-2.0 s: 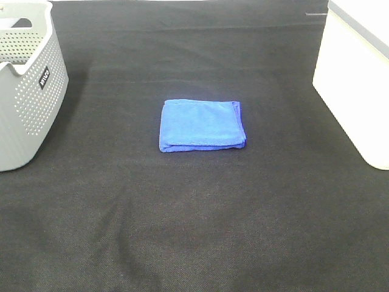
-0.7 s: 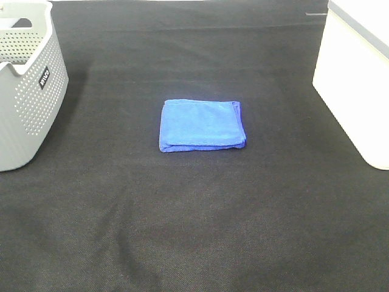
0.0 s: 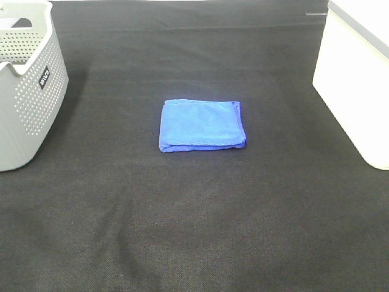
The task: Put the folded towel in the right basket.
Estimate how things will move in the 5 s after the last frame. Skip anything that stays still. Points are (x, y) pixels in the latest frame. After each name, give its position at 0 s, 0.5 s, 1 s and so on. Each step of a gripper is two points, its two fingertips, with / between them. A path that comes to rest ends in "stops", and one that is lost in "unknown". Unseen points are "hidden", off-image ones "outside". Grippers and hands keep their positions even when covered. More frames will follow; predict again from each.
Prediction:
folded blue towel: (202, 125) (202, 125) (202, 125) (202, 125) (202, 125) (202, 125) (202, 125) (202, 125) (195, 125) (213, 86) hidden
black robot gripper: outside outside outside outside (288, 32)/(342, 54) (265, 54)/(313, 75) (239, 79)/(279, 99) (213, 105)/(246, 123) (198, 126)/(204, 127) (208, 72)/(213, 73) outside

